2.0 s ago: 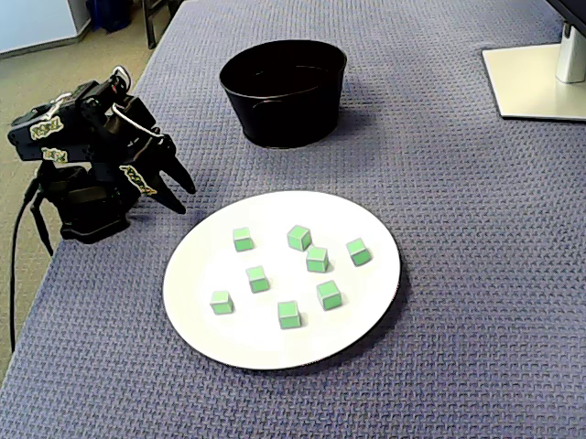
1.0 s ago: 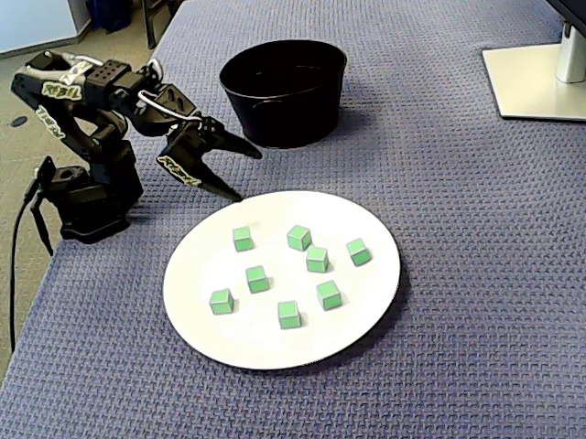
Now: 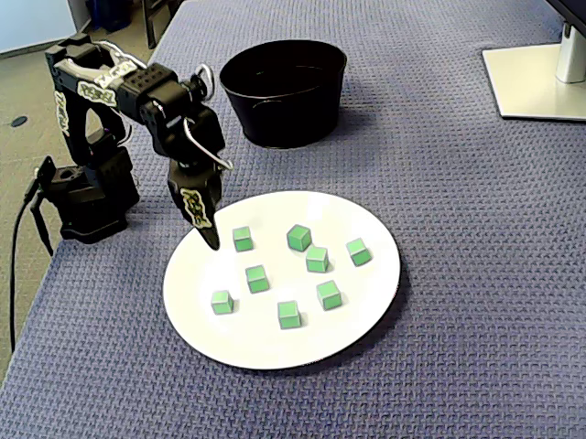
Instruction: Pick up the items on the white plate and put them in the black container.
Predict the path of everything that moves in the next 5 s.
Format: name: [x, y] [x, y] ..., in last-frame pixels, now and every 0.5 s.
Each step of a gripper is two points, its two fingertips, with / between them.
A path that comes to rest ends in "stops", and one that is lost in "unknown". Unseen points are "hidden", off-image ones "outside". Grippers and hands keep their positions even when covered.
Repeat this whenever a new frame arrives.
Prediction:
green cube: [243, 239] [243, 239] [243, 239] [241, 244] hidden hidden hidden hidden [289, 80] [290, 88] [290, 95]
gripper: [221, 252]/[228, 223] [231, 264]/[241, 233] [241, 272]/[250, 245] [240, 269]/[243, 260] [247, 264]/[249, 261] [283, 48]/[285, 45] outside [291, 51]/[290, 49] [295, 95]/[293, 86] [286, 68]/[291, 42] [216, 188]/[240, 166]

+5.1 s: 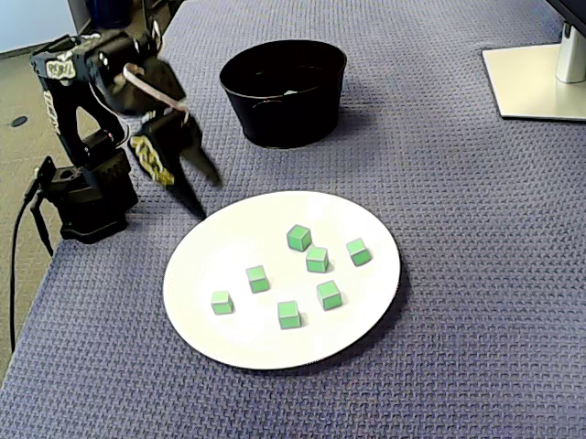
green cube: [222, 302] [222, 302] [222, 302] [221, 307] [219, 313] [223, 307] [244, 217] [255, 5] [267, 6] hidden hidden
gripper: [209, 218]/[230, 198] [188, 305]/[205, 281] [209, 329]/[232, 303] [214, 337]/[234, 314] [216, 336]/[225, 324] [214, 335]/[216, 333] [242, 265]/[245, 262] outside outside [293, 97]/[293, 95] [283, 93]/[284, 72]

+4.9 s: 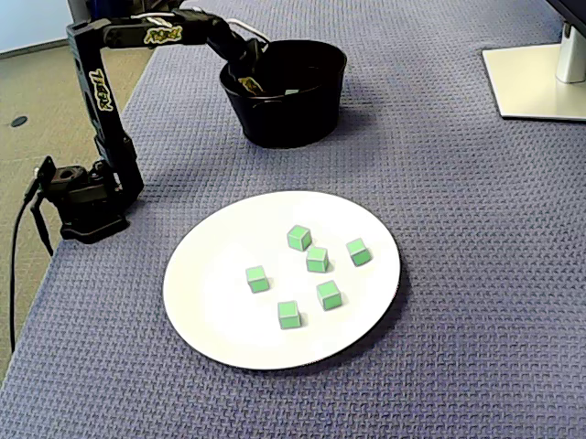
green cube: [257, 279] [257, 279] [257, 279] [257, 279] [257, 279] [257, 279] [257, 279] [254, 281] [243, 291] stops
gripper: [287, 106]/[289, 86] [257, 26]/[255, 11] [246, 196]/[253, 181] [242, 279]/[253, 257] [252, 297]/[267, 266] [261, 307]/[278, 275] [265, 311]/[275, 294] [263, 312]/[271, 298] [258, 313]/[258, 313] [261, 286]/[271, 277] [209, 287]/[245, 273]

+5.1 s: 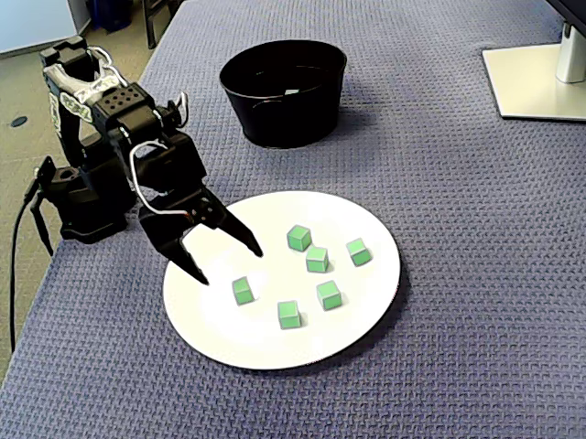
green cube: [243, 291] [243, 291] [241, 292] [232, 294] [234, 199] hidden hidden [286, 65] hidden hidden hidden
gripper: [209, 291]/[245, 279] [208, 294]/[236, 289] [216, 303]/[233, 300] [221, 306]/[224, 305] [224, 253]/[228, 251] outside outside [293, 96]/[293, 93] [272, 20]/outside [273, 98]/[304, 70] [286, 194]/[316, 173]

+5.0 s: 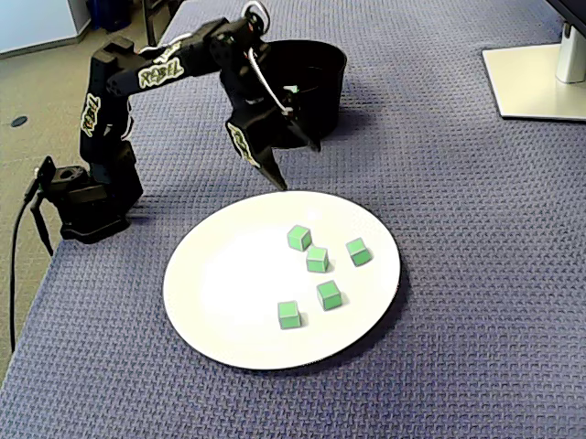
green cube: [299, 238] [299, 238] [299, 238] [299, 238] [298, 240] [302, 228] hidden hidden [277, 24] [284, 81] [283, 81]
gripper: [286, 194]/[316, 173] [275, 230]/[303, 209] [282, 248]/[310, 227] [287, 260]/[312, 240] [288, 262]/[306, 249] [292, 262]/[294, 260] [283, 120]/[286, 117] outside [282, 37]/[283, 35] [283, 90]/[289, 74] [268, 34]/[282, 5]

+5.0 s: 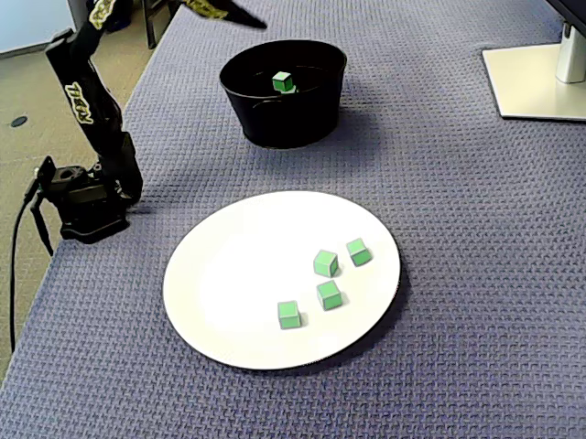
green cube: [326, 263] [326, 263] [326, 263] [326, 263] [326, 263] [326, 263] [330, 234] [334, 205] [307, 114] [266, 25] [267, 59]
gripper: [268, 34]/[282, 5] [285, 209]/[307, 185] [295, 262]/[315, 237] [317, 270]/[336, 246] [321, 285]/[338, 263] [315, 291]/[331, 272] [318, 292]/[324, 284] [321, 287]/[323, 284] [320, 107]/[323, 104] [245, 41]/[246, 39] [262, 71]/[264, 69]

